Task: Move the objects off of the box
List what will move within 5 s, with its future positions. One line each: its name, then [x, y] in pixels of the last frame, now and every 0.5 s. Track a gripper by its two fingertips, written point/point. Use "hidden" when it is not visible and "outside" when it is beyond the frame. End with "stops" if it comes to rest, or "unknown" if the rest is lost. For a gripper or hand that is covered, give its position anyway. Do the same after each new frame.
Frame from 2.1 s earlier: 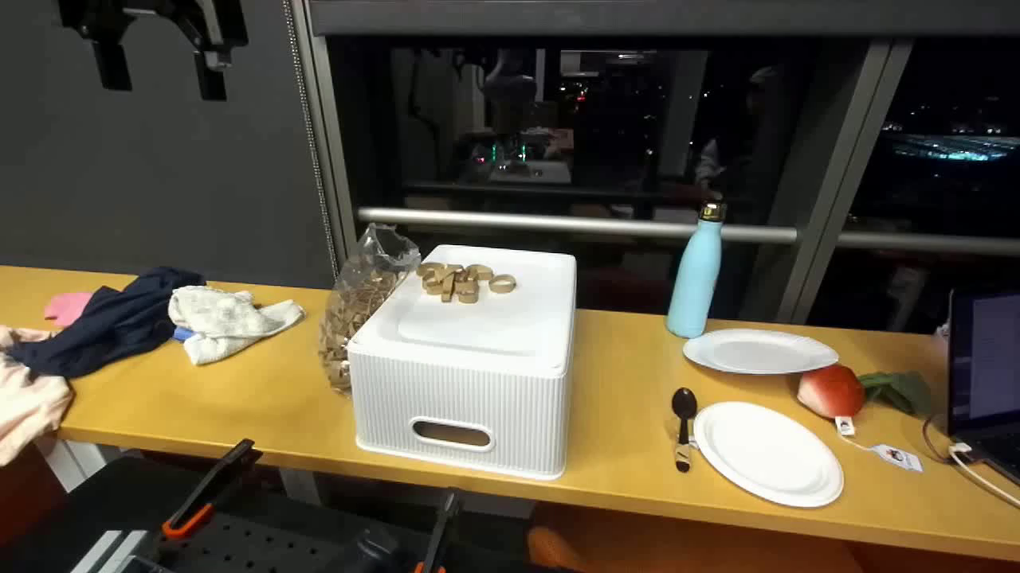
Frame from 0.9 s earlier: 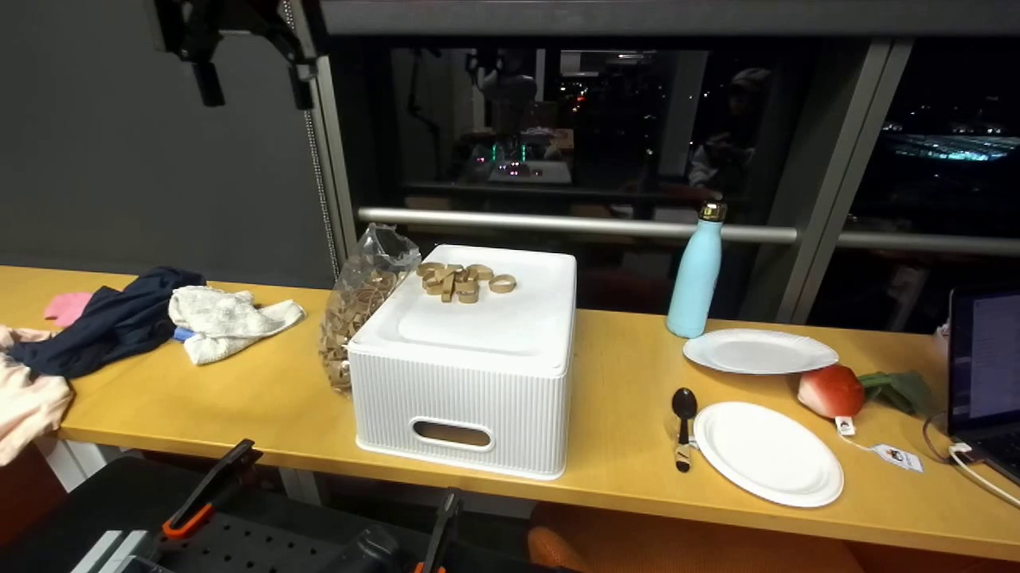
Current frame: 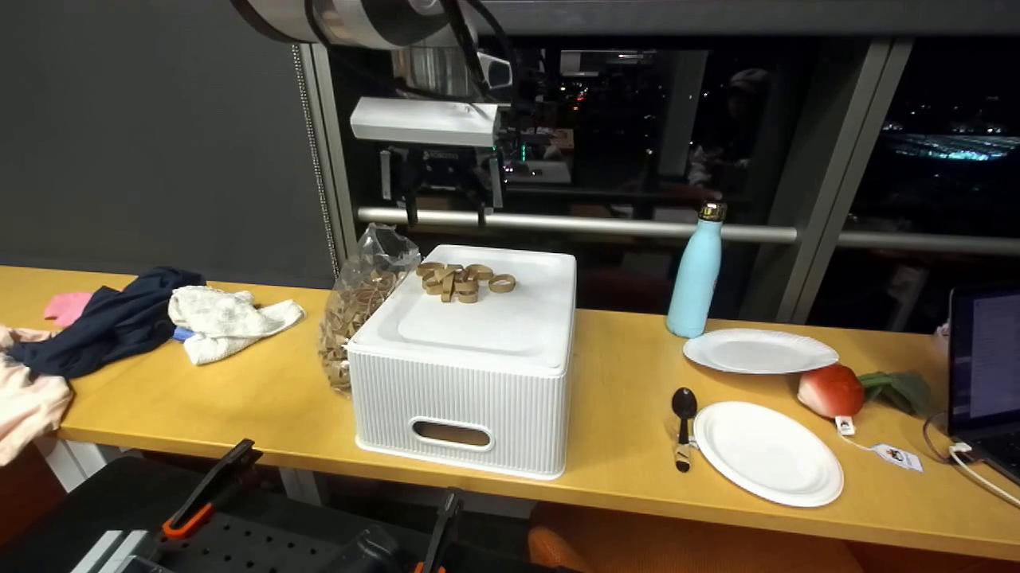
bunch of tan rubber bands: [456, 283] [456, 283] [456, 283] [456, 283] [454, 282] [441, 270] [425, 244] [412, 239] [403, 244] [395, 253] [373, 258]
gripper: [480, 229]/[418, 225] [498, 259]/[439, 255] [504, 272]/[450, 267] [485, 280]/[435, 274] [470, 284]/[448, 280] [445, 265]/[442, 264] [432, 237]/[428, 236] [413, 230]/[409, 229] [414, 242]/[410, 241] [397, 248]/[393, 248] [375, 253]/[371, 252]

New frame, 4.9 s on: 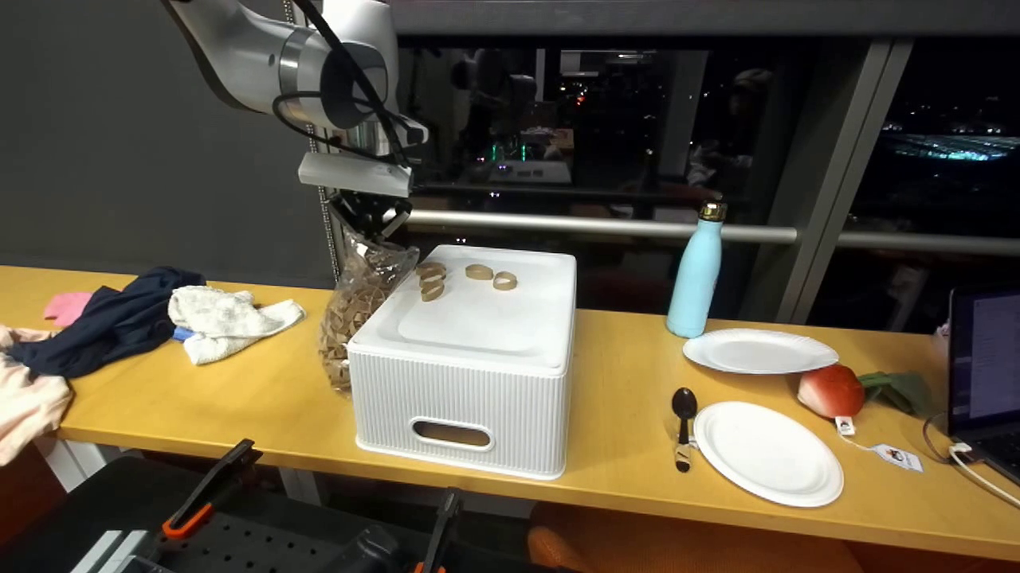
bunch of tan rubber bands: [375, 258] [370, 262] [377, 273] [381, 278] [383, 281] stops
gripper: [375, 252]/[371, 251] [363, 258]/[359, 257] [371, 271]/[367, 270] [404, 276]/[400, 276] [405, 276]/[401, 276] [408, 282]/[383, 278] [417, 266]/[366, 259] [427, 248]/[373, 243] [462, 244]/[405, 238] [533, 259]/[478, 248] [547, 265]/[495, 254]

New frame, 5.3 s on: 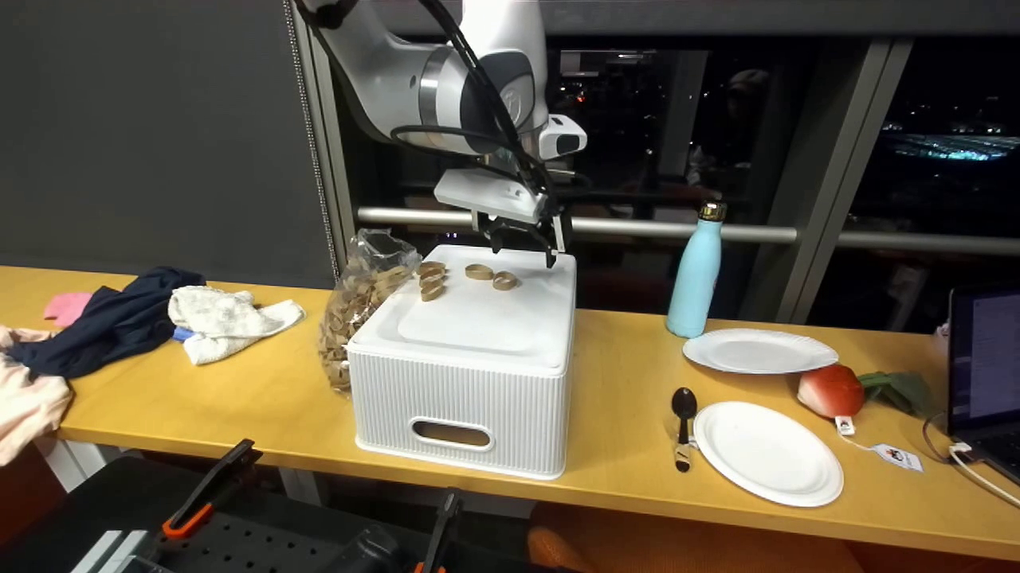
tan rubber band: [504, 280] [504, 280] [504, 280] [501, 282] [496, 281] [489, 279] [462, 265] [435, 251] [421, 242] [413, 244] [386, 250]
tan rubber band: [478, 272] [478, 272] [478, 272] [478, 272] [477, 273] [475, 273] [451, 258] [427, 242] [415, 234] [403, 237] [375, 242]
gripper: [548, 264]/[499, 252] [530, 266]/[484, 253] [514, 269]/[470, 255] [502, 273]/[459, 259] [498, 279]/[462, 266] [487, 276]/[476, 272] [456, 262]/[456, 262] [430, 239]/[430, 239] [423, 223]/[422, 223] [415, 229]/[415, 229] [380, 234]/[379, 234]

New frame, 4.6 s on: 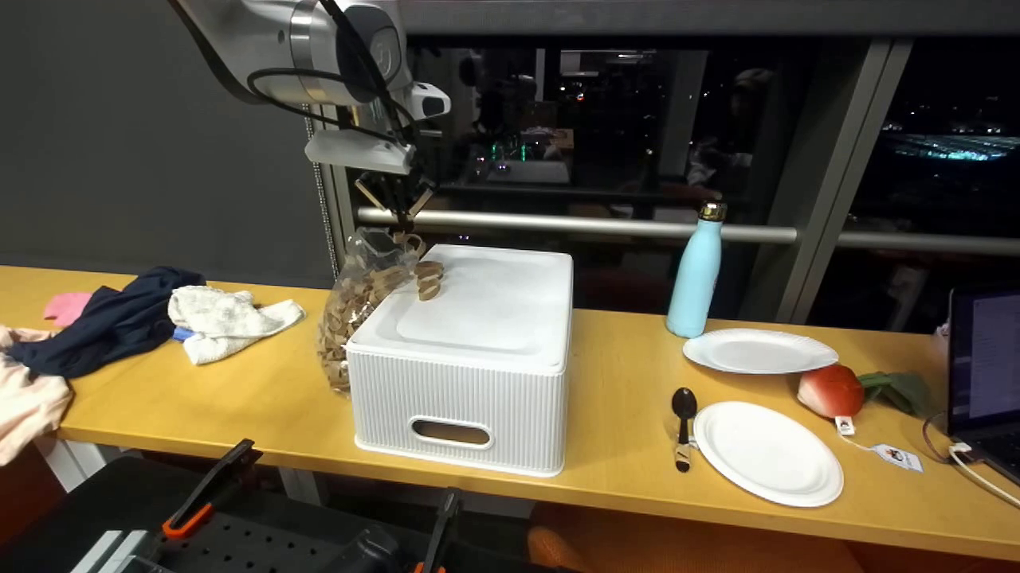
tan rubber band: [411, 245] [380, 251] [369, 257] [377, 264] [387, 267] stops
tan rubber band: [400, 239] [369, 243] [361, 250] [369, 259] [379, 266] [379, 271] stops
gripper: [410, 231]/[409, 231] [375, 235]/[374, 235] [362, 246]/[362, 246] [381, 255]/[380, 255] [404, 255]/[386, 252] [431, 232]/[384, 228] [476, 229]/[427, 220] [485, 254]/[439, 243] [479, 261]/[437, 249] [461, 268]/[421, 255] [453, 272]/[419, 259]

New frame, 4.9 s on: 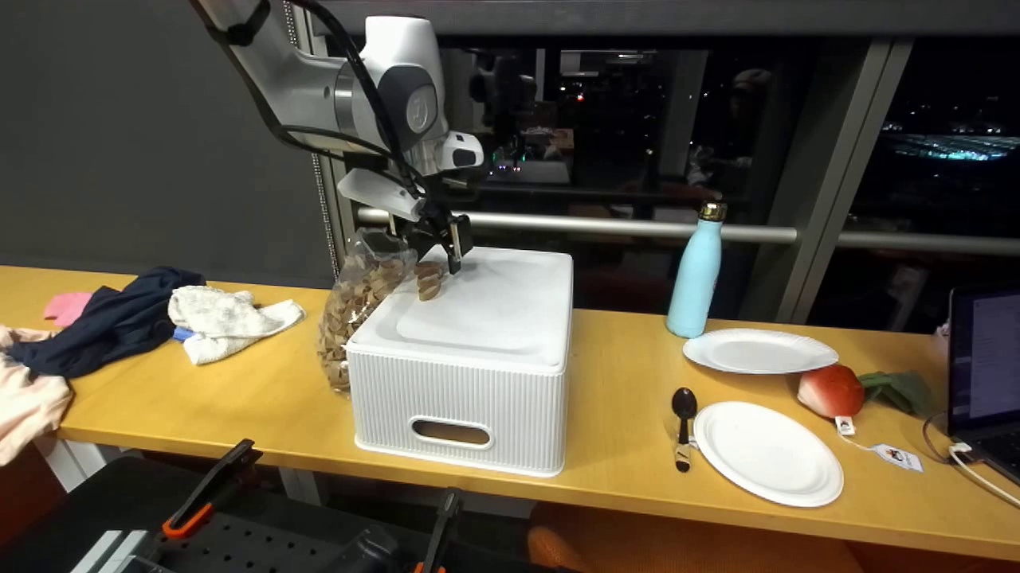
pair of tan rubber bands: [429, 274] [429, 273] [427, 269] [425, 258] [423, 247] [409, 241] [398, 241] [392, 249] [391, 264] stops
gripper: [454, 271]/[417, 257] [447, 278]/[421, 267] [433, 269]/[429, 268] [430, 267]/[429, 266] [427, 248]/[426, 247] [414, 235]/[412, 234] [399, 234]/[398, 234] [402, 239]/[389, 236] [417, 233]/[384, 226] [393, 239]/[347, 229] [414, 246]/[367, 234]

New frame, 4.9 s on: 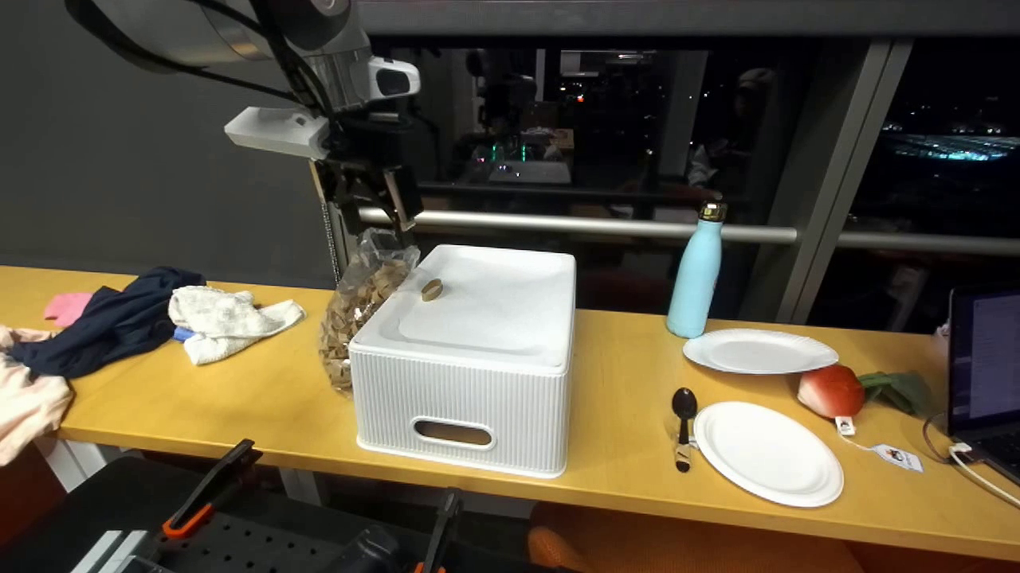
tan rubber band: [432, 290] [432, 290] [432, 290] [432, 290] [432, 290] [432, 290] [432, 291] [429, 290] [417, 279] [406, 263] [421, 254]
gripper: [407, 243]/[360, 231] [451, 263]/[404, 250] [463, 276]/[418, 262] [470, 282]/[426, 269] [469, 289]/[425, 275] [468, 292]/[425, 278] [458, 294]/[432, 286] [440, 287]/[438, 287] [424, 276]/[423, 276] [415, 259]/[414, 259] [435, 248]/[434, 248]

